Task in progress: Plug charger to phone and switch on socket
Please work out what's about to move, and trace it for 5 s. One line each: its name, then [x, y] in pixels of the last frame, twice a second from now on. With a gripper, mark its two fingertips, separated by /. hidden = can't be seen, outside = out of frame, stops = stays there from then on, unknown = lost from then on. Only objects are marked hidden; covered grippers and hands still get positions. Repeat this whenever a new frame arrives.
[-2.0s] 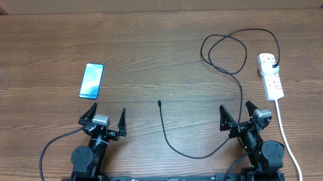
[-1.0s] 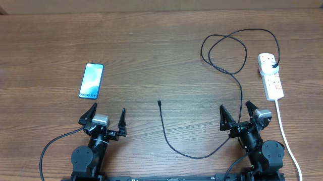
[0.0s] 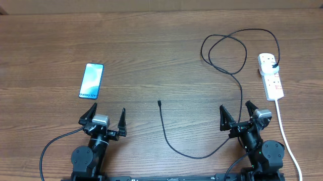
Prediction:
robot's left gripper: [97, 104]/[124, 109] [97, 104]/[124, 109] [97, 104]/[124, 109] [97, 104]/[124, 109] [93, 104]/[120, 107] [90, 102]/[117, 104] [87, 86]/[116, 89] [92, 56]/[121, 59] [104, 60]/[128, 62] [90, 71]/[112, 69] [82, 76]/[104, 74]

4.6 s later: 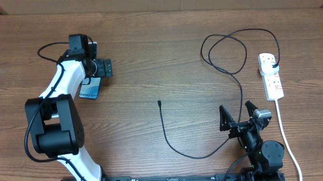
robot's left gripper: [88, 73]/[110, 70] [80, 77]/[102, 75] [82, 80]/[103, 79] [83, 81]/[103, 80] [83, 79]/[101, 78] [83, 83]/[102, 80] [84, 84]/[102, 80] [87, 83]/[103, 79] [88, 72]/[105, 68] [84, 80]/[104, 73] [83, 83]/[103, 76]

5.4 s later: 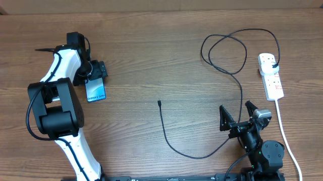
blue-screen Galaxy smartphone: [94, 84] [94, 84] [95, 85] [104, 83] [122, 70] [136, 64] [143, 59] [145, 55] stops
robot's left gripper: [85, 83]/[104, 77] [85, 84]/[104, 78] [87, 84]/[103, 78] [94, 80]/[109, 73] [116, 69]/[128, 61] [132, 65]/[140, 54] [140, 62]/[143, 46] [144, 59]/[143, 41] stops

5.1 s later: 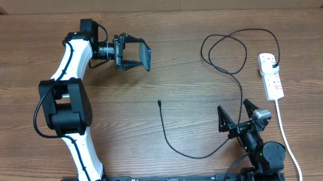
blue-screen Galaxy smartphone: [145, 55] [145, 55] [148, 58] [152, 62] [159, 64] [168, 65] [177, 67] [183, 69] [185, 70] [186, 70] [189, 69]
robot's left gripper: [143, 60]/[143, 41] [143, 60]/[143, 41] [144, 64]/[146, 46] [147, 69]/[151, 52] [158, 69]/[162, 52] [167, 70]/[172, 54] [173, 72]/[178, 55] [180, 76]/[186, 60] stops
robot's right gripper: [220, 107]/[244, 101] [221, 104]/[245, 98] [219, 87]/[243, 84] [203, 76]/[221, 75] [194, 63]/[207, 70] [182, 69]/[194, 76] [181, 69]/[190, 74] [182, 71]/[188, 74] [184, 71]/[187, 73] [187, 71]/[187, 72] [189, 70]/[189, 70]

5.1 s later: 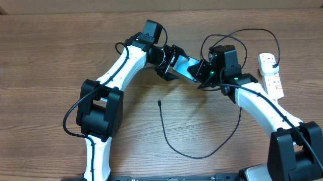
blue-screen Galaxy smartphone: [189, 69] [206, 55] [207, 46] [198, 40] [195, 41] [193, 40] [192, 39] [191, 40] [174, 42] [160, 44] [157, 45]
robot's left gripper: [180, 76]/[188, 58] [187, 54]/[197, 38] [188, 48]/[196, 33] [190, 42]/[194, 28] [188, 38]/[191, 26] [182, 32]/[184, 23] [185, 23]/[185, 22] [184, 24]/[184, 24] [174, 22]/[174, 22] [155, 21]/[155, 21] [156, 22]/[156, 21]
robot's right gripper: [190, 69]/[190, 69] [206, 52]/[206, 52] [208, 48]/[208, 48] [193, 42]/[193, 42] [192, 43]/[192, 43] [192, 43]/[192, 43] [193, 41]/[193, 41] [192, 36]/[192, 46] [193, 42]/[199, 55] [186, 57]/[199, 64] [183, 63]/[196, 69]

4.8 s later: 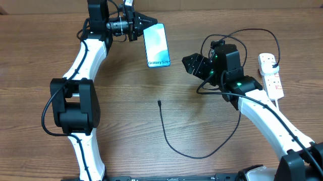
blue-screen Galaxy smartphone: [156, 45] [157, 44] [159, 40] [158, 40] [163, 44] [174, 48] [177, 48] [178, 48] [175, 50] [171, 54] [167, 58]
robot's left gripper: [156, 22]/[156, 21] [155, 22]/[155, 21] [150, 26]/[150, 25] [147, 27]/[147, 26] [151, 31]/[152, 31] [165, 35]/[165, 35] [168, 35]/[168, 35] [168, 35]/[168, 35] [172, 31]/[172, 31] [162, 30]/[162, 30] [172, 36]/[172, 36]
robot's right gripper: [184, 61]/[197, 67] [183, 64]/[195, 70] [182, 66]/[194, 72] [180, 64]/[193, 74] [179, 53]/[187, 68] [180, 54]/[185, 65] [183, 56]/[184, 60] [183, 54]/[184, 58] [180, 53]/[185, 61] [186, 45]/[196, 53] [173, 62]/[180, 65]

